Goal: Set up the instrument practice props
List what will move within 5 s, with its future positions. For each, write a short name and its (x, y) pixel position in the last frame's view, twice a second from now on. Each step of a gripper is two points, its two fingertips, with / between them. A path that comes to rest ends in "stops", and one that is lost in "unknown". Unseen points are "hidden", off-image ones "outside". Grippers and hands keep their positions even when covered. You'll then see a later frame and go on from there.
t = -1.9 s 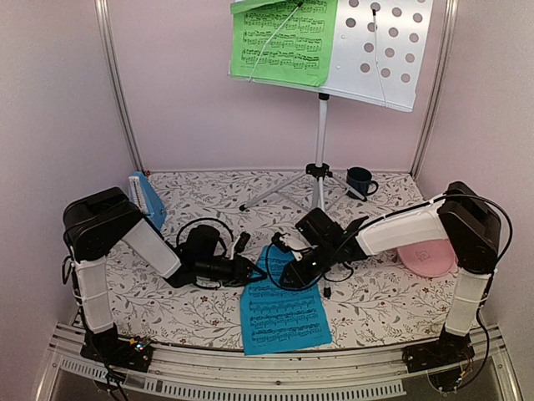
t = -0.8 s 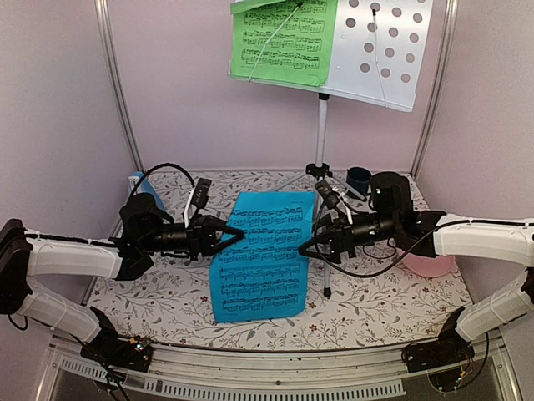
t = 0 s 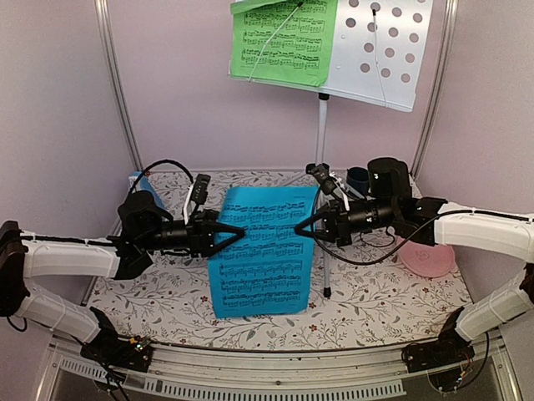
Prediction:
blue sheet music: (263, 251) (271, 230) (275, 193) (287, 156) (300, 113) (316, 61) (321, 44) (319, 37) stops
robot's left gripper: (244, 224)/(244, 233) (234, 219)/(237, 237) (238, 202)/(238, 202) (250, 146)/(252, 151) (258, 103)/(258, 103) (277, 49)/(277, 49) (286, 29)/(286, 29) (281, 29)/(281, 29) (283, 25)/(283, 25) (286, 25)/(286, 25) (279, 28)/(279, 28)
robot's right gripper: (296, 229)/(296, 229) (311, 212)/(311, 212) (313, 199)/(313, 199) (333, 144)/(333, 144) (348, 110)/(365, 99) (373, 55)/(398, 56) (379, 25)/(406, 28) (364, 16)/(393, 17) (367, 27)/(383, 28) (371, 31)/(372, 31) (375, 32)/(376, 32)

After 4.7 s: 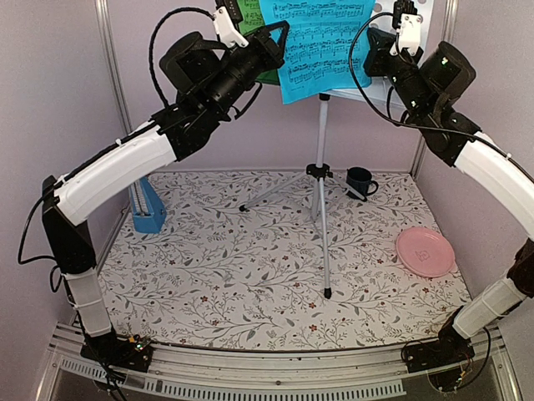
blue sheet music: (321, 35) (317, 34) (330, 27) (353, 39) (366, 47) (376, 44) (375, 46) (375, 48) (375, 48) (375, 48) (379, 47)
robot's left gripper: (286, 25)/(286, 25) (278, 27)/(278, 27) (304, 20)/(304, 20) (329, 36)/(329, 36) (336, 38)/(336, 38) (332, 37)/(341, 38) (325, 54)/(338, 56) (318, 52)/(330, 54) (316, 67)/(331, 68) (318, 71)/(333, 71) (328, 72)/(328, 72)
robot's right gripper: (371, 31)/(372, 31) (374, 32)/(375, 32) (367, 32)/(368, 32) (363, 33)/(364, 32) (359, 33)/(360, 33) (347, 39)/(361, 34) (373, 31)/(390, 28) (417, 43)/(434, 45) (419, 68)/(436, 71) (415, 74)/(427, 77) (415, 77)/(421, 78)

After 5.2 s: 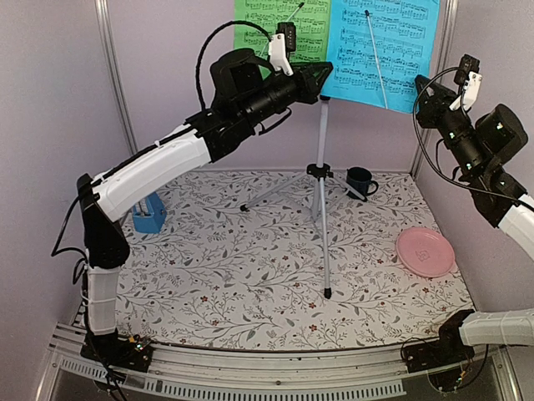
blue metronome: (147, 206) (147, 206) (147, 206) (147, 206) (147, 206) (147, 206) (147, 206) (155, 209) (174, 216) (211, 231) (240, 249)
robot's left gripper: (330, 66)/(330, 66) (330, 63)/(333, 63) (304, 70)/(322, 72) (247, 102)/(271, 104) (184, 143)/(209, 139) (127, 151)/(155, 145) (122, 176)/(148, 174) (132, 182)/(146, 179) (153, 187)/(166, 186) (198, 195)/(212, 196) (232, 220)/(246, 224)
robot's right gripper: (417, 78)/(418, 78) (413, 80)/(413, 80) (402, 80)/(420, 81) (381, 103)/(405, 92) (361, 160)/(377, 139) (331, 196)/(343, 177) (324, 198)/(334, 179) (324, 196)/(334, 177) (322, 196)/(332, 178) (317, 198)/(327, 182) (315, 197)/(325, 182)

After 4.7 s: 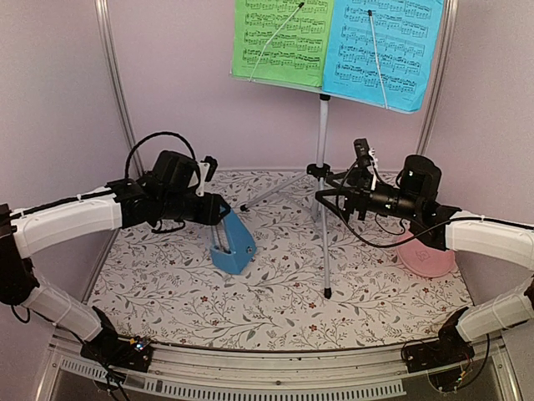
blue metronome: (231, 242) (248, 255) (249, 255) (249, 254) (250, 254) (251, 251) (251, 250) (252, 249) (253, 249) (258, 254) (261, 256)
robot's left gripper: (214, 207)/(228, 209) (235, 220)/(251, 224) (226, 203)/(252, 207) (193, 222)/(210, 219) (213, 242)/(219, 241) (229, 254)/(232, 254) (233, 271)/(237, 272) (232, 262)/(237, 263) (227, 232)/(233, 233) (239, 233)/(245, 235) (221, 255)/(231, 259)
robot's right gripper: (316, 196)/(326, 180) (315, 198)/(324, 182) (314, 198)/(323, 183) (300, 216)/(309, 205) (275, 251)/(280, 246) (266, 250)/(271, 247) (267, 249)/(278, 241) (267, 230)/(287, 215) (262, 227)/(281, 215) (256, 222)/(277, 212) (251, 229)/(272, 218)

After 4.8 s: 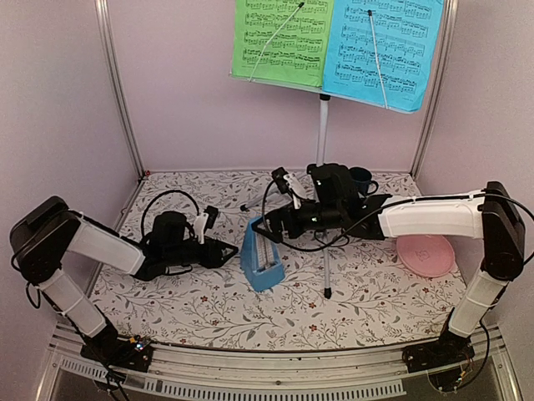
robot's left gripper: (227, 247)/(238, 250) (223, 263)/(231, 266) (227, 260)/(232, 263) (239, 267)/(243, 270) (236, 268)/(240, 271) (236, 268)/(239, 270) (233, 271)/(235, 272) (242, 273)/(244, 274) (232, 268)/(236, 270) (227, 259)/(232, 261) (225, 257)/(229, 258)
robot's right gripper: (252, 228)/(274, 217) (250, 226)/(272, 215) (241, 228)/(264, 218) (249, 226)/(265, 220) (249, 226)/(264, 220) (248, 227)/(264, 221) (248, 227)/(264, 220) (249, 227)/(264, 220) (245, 232)/(267, 222) (260, 235)/(282, 221) (285, 239)/(294, 234)

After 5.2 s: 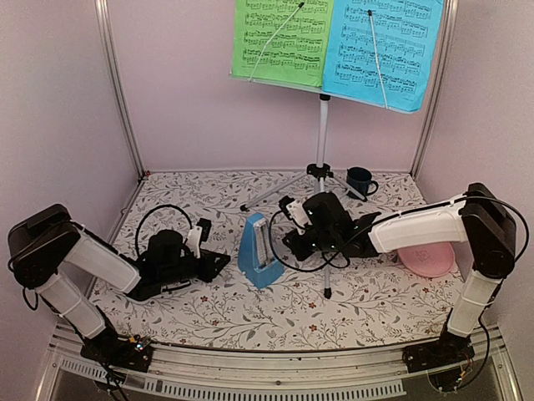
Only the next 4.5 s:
blue metronome: (260, 253) (254, 257) (236, 266) (236, 266) (237, 265) (239, 263) (234, 249) (237, 235) (239, 229) (240, 226)
robot's left gripper: (226, 257)/(229, 258) (216, 253)/(219, 253) (195, 233)/(207, 235) (206, 235)/(230, 248) (219, 243)/(246, 251) (231, 245)/(254, 250) (227, 235)/(250, 244) (233, 205)/(258, 218) (234, 203)/(259, 217) (234, 200)/(259, 214)
robot's right gripper: (284, 240)/(291, 236) (276, 258)/(279, 256) (248, 281)/(251, 277) (254, 279)/(263, 266) (259, 274)/(273, 261) (261, 273)/(276, 260) (262, 267)/(278, 256) (264, 254)/(275, 243) (258, 247)/(267, 238) (255, 241)/(261, 236)

